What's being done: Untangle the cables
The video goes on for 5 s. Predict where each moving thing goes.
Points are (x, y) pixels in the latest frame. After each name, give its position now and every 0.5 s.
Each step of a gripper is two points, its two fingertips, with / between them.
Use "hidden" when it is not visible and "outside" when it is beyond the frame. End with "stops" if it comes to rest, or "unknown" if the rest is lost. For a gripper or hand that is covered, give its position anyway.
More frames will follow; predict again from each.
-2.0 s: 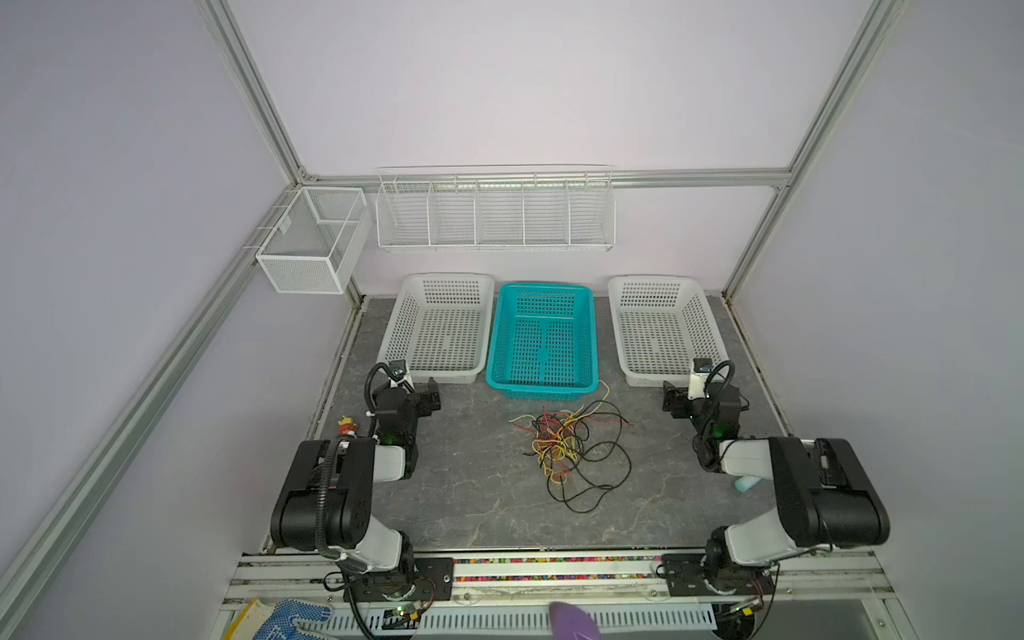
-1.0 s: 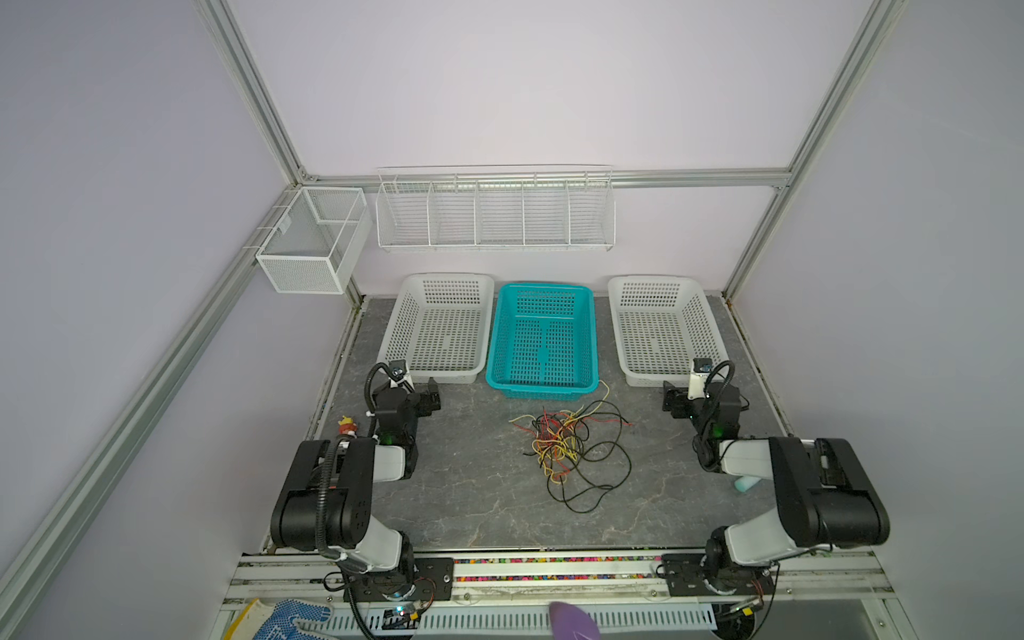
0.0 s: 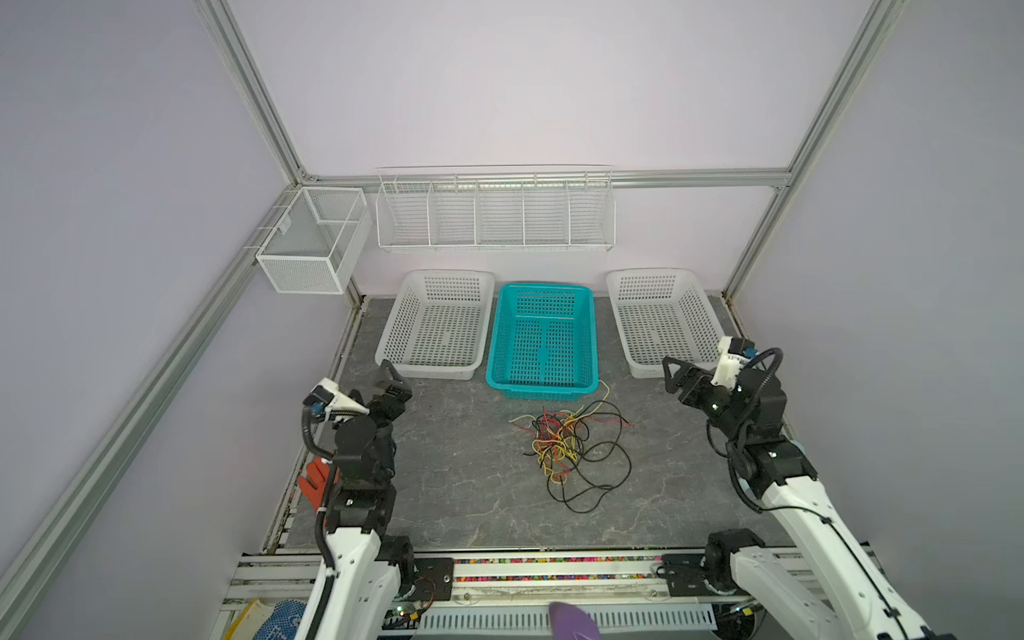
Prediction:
black cable: (589, 448) (589, 448) (589, 448) (589, 448) (586, 448) (579, 453) (579, 453) (579, 453) (578, 454) (575, 460) (573, 470)
robot's left gripper: (356, 392)/(385, 364) (387, 414)/(415, 385) (431, 435)/(465, 412) (455, 446)/(490, 428) (474, 448)/(506, 432) (484, 451)/(514, 435) (497, 456)/(526, 440) (516, 452)/(539, 438) (520, 451)/(536, 441) (524, 444)/(529, 441) (508, 440)/(510, 440)
robot's right gripper: (663, 359)/(691, 370) (602, 409)/(631, 405) (557, 449)/(587, 436) (546, 437)/(569, 427) (544, 435)/(556, 430) (531, 445)/(538, 441) (539, 442)/(556, 433) (551, 447)/(568, 439) (546, 449)/(552, 446) (551, 441)/(552, 441) (576, 436)/(577, 435)

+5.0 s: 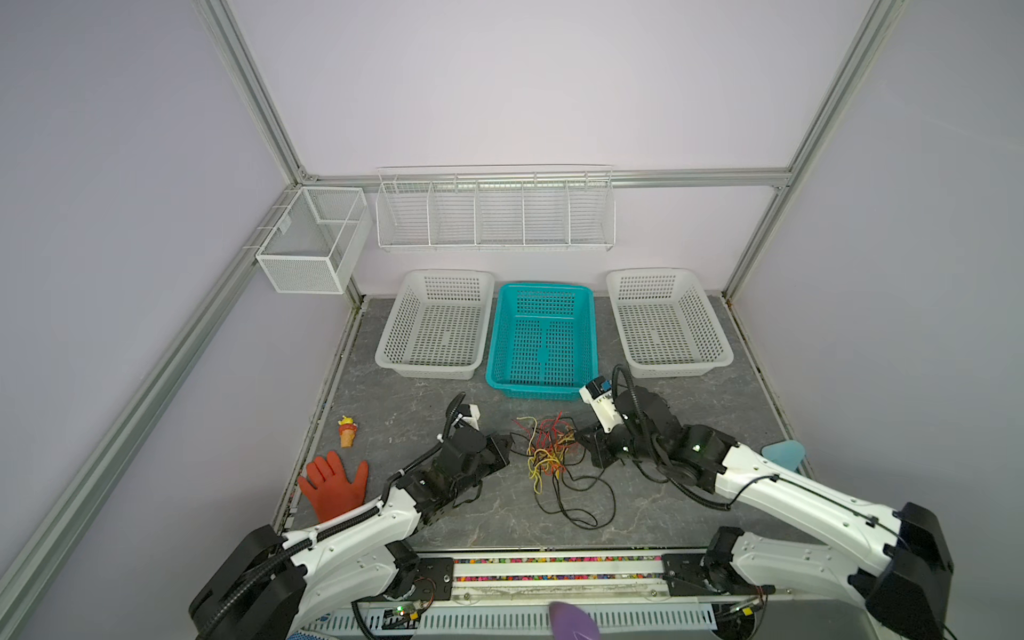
black cable: (573, 470) (574, 473) (575, 471) (568, 452) (560, 450) (561, 461) (562, 466) (562, 466) (562, 466) (559, 466) (561, 455)
yellow cable: (546, 462) (547, 463) (546, 464) (540, 466) (539, 469) (537, 472) stops
red cable: (552, 437) (554, 438) (550, 439) (543, 437) (539, 440) stops
robot's left gripper: (509, 440)/(510, 440) (503, 439)/(516, 434) (518, 441)/(535, 436) (526, 450)/(542, 448) (527, 454)/(542, 453) (529, 451)/(536, 450) (528, 445)/(529, 445) (525, 442)/(526, 442) (515, 444)/(522, 443) (506, 449)/(519, 447) (507, 455)/(523, 452)
robot's right gripper: (576, 436)/(577, 435) (577, 435)/(578, 435) (571, 427)/(572, 427) (563, 416)/(564, 416) (564, 412)/(565, 411) (564, 432)/(567, 430) (557, 440)/(566, 435) (551, 451)/(562, 445) (540, 463)/(557, 454) (528, 445)/(540, 443) (535, 432)/(536, 432)

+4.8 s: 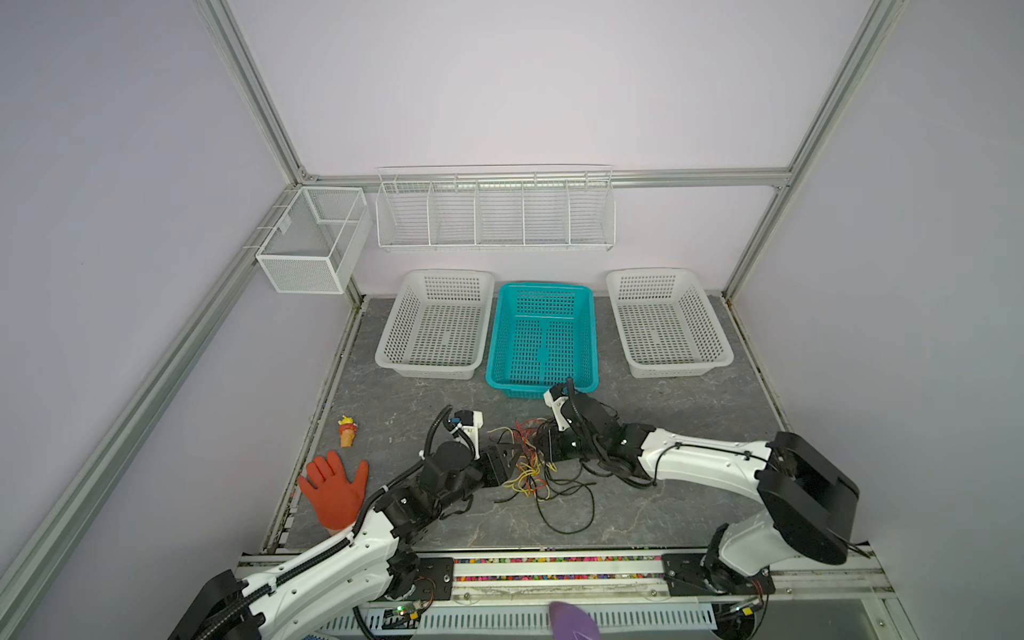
black cable: (558, 466) (565, 440) (565, 421) (567, 397) (572, 372) (619, 318) (616, 315) (584, 362) (578, 362) (570, 364) (566, 384)
black cable: (565, 488) (570, 478) (573, 461) (577, 456) (578, 456) (578, 450) (578, 448) (582, 453) stops
yellow cable: (534, 448) (541, 448) (545, 447) (550, 448) (553, 447) (554, 444) (554, 443) (555, 450) stops
red cable: (531, 442) (536, 440) (539, 442) (544, 446) (549, 449) (552, 448) (552, 448) (555, 451) stops
robot's left gripper: (505, 452)/(521, 449) (515, 460)/(531, 457) (525, 460)/(540, 457) (527, 461)/(541, 458) (523, 435)/(541, 434) (519, 449)/(537, 447) (521, 448)/(539, 447) (549, 417)/(565, 421) (585, 420)/(600, 430) (584, 411)/(595, 418) (586, 417)/(587, 417)
robot's right gripper: (533, 441)/(535, 441) (537, 410)/(538, 410) (549, 396)/(550, 396) (575, 374)/(576, 373) (585, 358)/(586, 357) (664, 281)/(665, 280) (648, 284)/(649, 283) (599, 333)/(600, 332) (590, 338)/(591, 337) (584, 342)/(585, 341) (585, 355)/(589, 353)

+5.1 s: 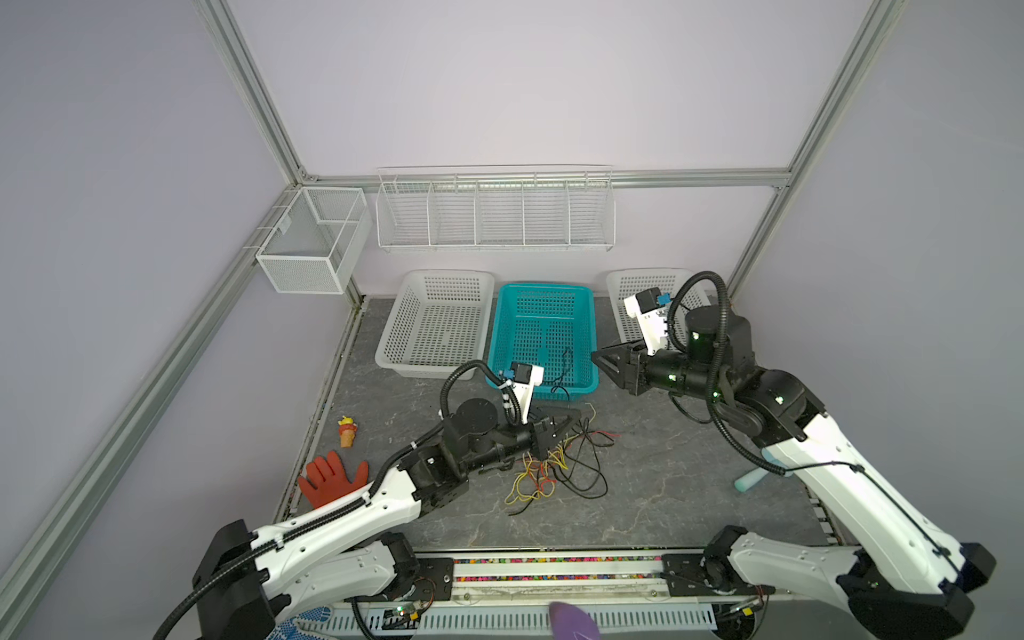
black cable: (565, 390) (541, 366) (522, 344) (507, 324) (457, 292) (440, 283) (425, 278) (432, 323) (429, 304) (433, 311) (436, 317)
black cable: (582, 458) (578, 443) (563, 440) (561, 445) (571, 443) (574, 442) (576, 441) stops
black cable: (557, 470) (548, 452) (533, 448) (536, 453) (544, 458) stops
yellow cable: (530, 483) (520, 471) (518, 474) (529, 485) (515, 512) stops
yellow cable: (555, 453) (543, 442) (526, 439) (526, 442) (536, 448) stops
red cable: (554, 458) (540, 444) (522, 439) (522, 443) (534, 440) stops
robot's left gripper: (577, 412)/(579, 413) (542, 343)/(543, 343) (529, 307)/(531, 307) (510, 284)/(512, 284) (452, 236)/(454, 235) (429, 225)/(432, 225) (426, 219)/(429, 218) (444, 243)/(447, 243) (428, 209)/(431, 208) (443, 206)/(445, 206) (460, 261)/(462, 261)
robot's right gripper: (592, 356)/(602, 352) (595, 391)/(613, 384) (544, 448)/(558, 433) (529, 449)/(535, 444) (537, 453)/(538, 451) (537, 450)/(538, 449) (533, 462)/(534, 461) (527, 479)/(528, 477) (528, 482)/(529, 480) stops

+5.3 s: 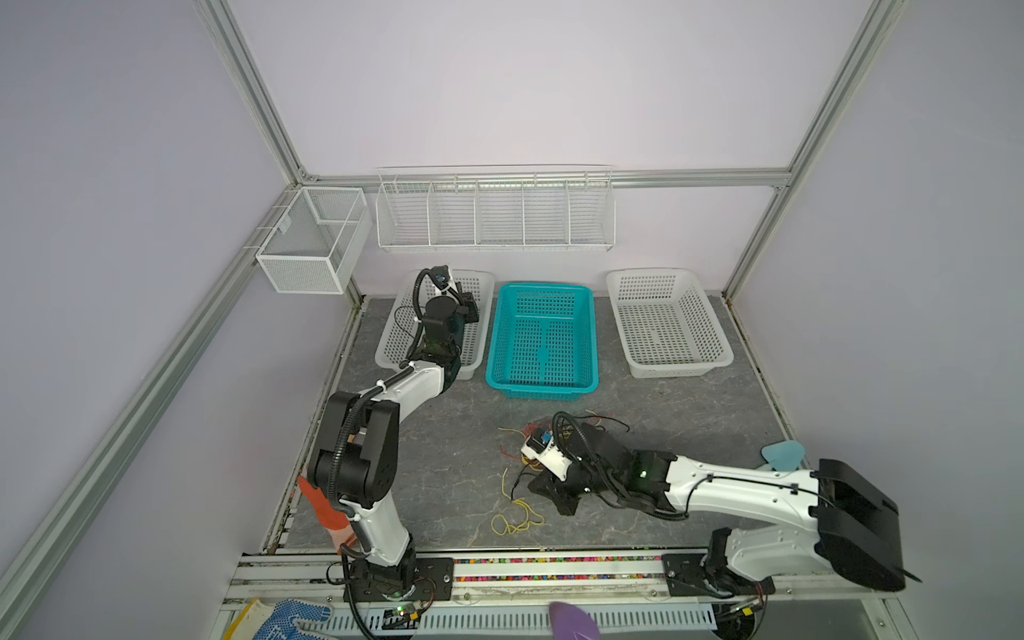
black cable: (582, 440) (582, 440) (579, 440) (566, 431) (564, 412) (571, 391) (578, 369) (574, 369) (567, 378) (565, 386) (565, 394)
yellow cable: (533, 451) (533, 451) (535, 450) (541, 450) (545, 450) (547, 450) stops
robot's left gripper: (458, 285)/(461, 284) (446, 292)/(458, 289) (429, 303)/(442, 296) (453, 383)/(465, 374) (498, 414)/(509, 409) (520, 426)/(531, 423) (524, 412)/(533, 412) (534, 401)/(545, 406) (547, 405)/(563, 421) (549, 398)/(565, 414) (552, 396)/(559, 404)
robot's right gripper: (529, 489)/(530, 488) (530, 476)/(530, 474) (540, 468)/(542, 466) (543, 444)/(544, 443) (566, 361)/(567, 359) (579, 304)/(580, 303) (588, 308)/(589, 306) (577, 325)/(578, 324) (566, 335)/(567, 334) (553, 348)/(554, 346) (563, 362)/(563, 360)

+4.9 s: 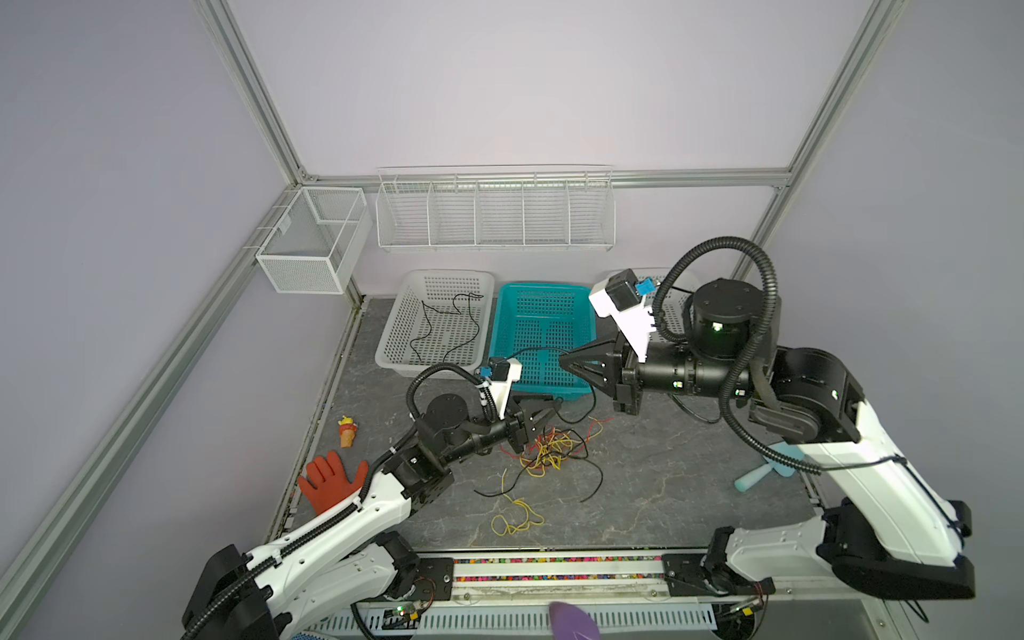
black cable: (565, 394) (568, 394) (567, 394) (560, 396) (559, 396) (551, 402) (530, 383) (504, 344) (477, 306) (462, 293) (453, 294)
black cable: (544, 464) (550, 470) (549, 469) (549, 469) (549, 470) (539, 462) (529, 455) (521, 451) (514, 448) stops
robot's left gripper: (552, 398)/(559, 405) (552, 395)/(566, 411) (536, 393)/(556, 437) (552, 400)/(570, 446) (557, 409)/(561, 418) (545, 407)/(547, 409) (521, 331)/(523, 331) (477, 274)/(479, 275) (441, 254)/(445, 254) (433, 258)/(436, 259) (423, 249)/(426, 249)
robot's right gripper: (561, 361)/(561, 359) (564, 358)/(565, 357) (564, 359)/(565, 357) (554, 365)/(555, 364) (549, 367)/(550, 366) (581, 372)/(592, 364) (585, 409)/(605, 395) (556, 432)/(571, 414) (549, 438)/(564, 420) (566, 439)/(580, 419) (566, 458)/(579, 437)

